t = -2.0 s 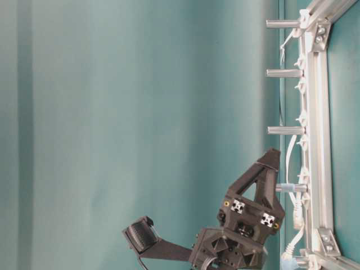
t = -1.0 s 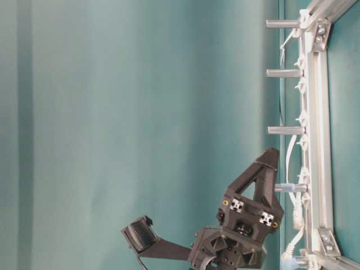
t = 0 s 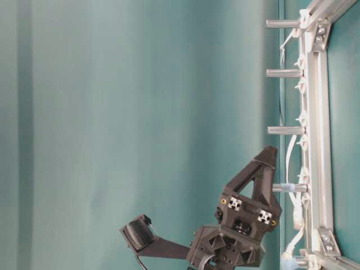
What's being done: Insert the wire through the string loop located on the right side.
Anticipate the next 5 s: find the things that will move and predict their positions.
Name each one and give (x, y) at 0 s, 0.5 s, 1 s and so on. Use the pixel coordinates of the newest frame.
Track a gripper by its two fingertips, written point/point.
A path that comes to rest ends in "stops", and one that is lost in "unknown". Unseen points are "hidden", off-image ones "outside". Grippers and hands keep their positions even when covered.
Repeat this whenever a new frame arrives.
left gripper: (273, 147)/(270, 148) (279, 148)/(275, 149) (321, 140)/(317, 141) (359, 140)/(342, 146) outside outside outside outside outside outside outside

